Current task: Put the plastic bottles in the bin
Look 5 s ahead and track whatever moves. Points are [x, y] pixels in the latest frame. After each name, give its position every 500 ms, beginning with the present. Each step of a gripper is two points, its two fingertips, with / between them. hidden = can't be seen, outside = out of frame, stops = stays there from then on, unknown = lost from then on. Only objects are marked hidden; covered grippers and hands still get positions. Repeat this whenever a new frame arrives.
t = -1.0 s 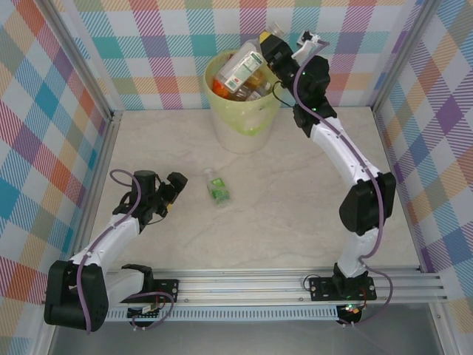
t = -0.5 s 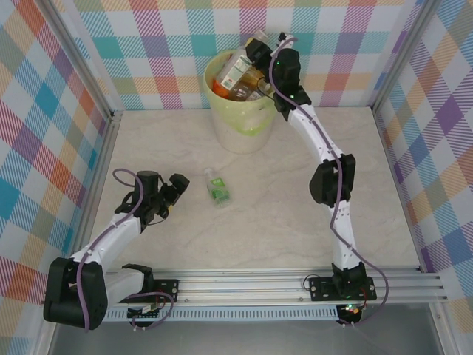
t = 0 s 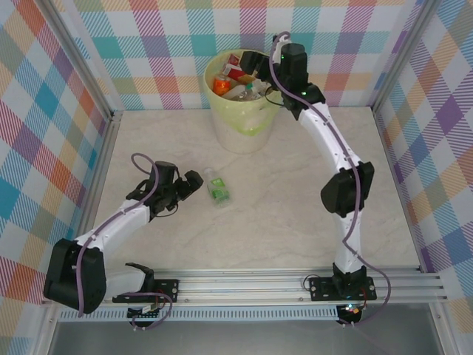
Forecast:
small bottle with green label: [217, 189] [217, 189] [217, 189] [217, 189] [220, 180] [229, 146] [227, 93] [221, 56] [234, 58] [247, 76] [250, 78]
robot's left gripper: [180, 197]/[198, 181] [196, 194]/[219, 184] [204, 193]/[229, 188] [208, 194]/[229, 193] [215, 189]/[228, 189] [223, 157]/[237, 157] [222, 98]/[239, 101] [211, 55]/[229, 57] [220, 54]/[237, 54] [230, 71]/[253, 73] [214, 65]/[240, 67]
robot's right gripper: [244, 56]/[263, 62] [263, 81]/[288, 82] [277, 128]/[302, 127] [286, 149]/[311, 148] [286, 147]/[311, 147] [290, 144]/[316, 144] [297, 145]/[323, 147] [305, 146]/[330, 148] [305, 146]/[331, 149] [305, 148]/[331, 151] [308, 154]/[334, 161]

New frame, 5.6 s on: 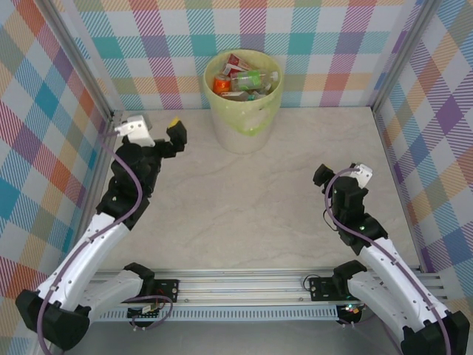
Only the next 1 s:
robot's left gripper: [144, 124]/[175, 119] [109, 190]/[133, 173] [135, 182]/[159, 173]
robot's right gripper: [327, 167]/[352, 181] [345, 178]/[369, 194] [322, 181]/[348, 185]

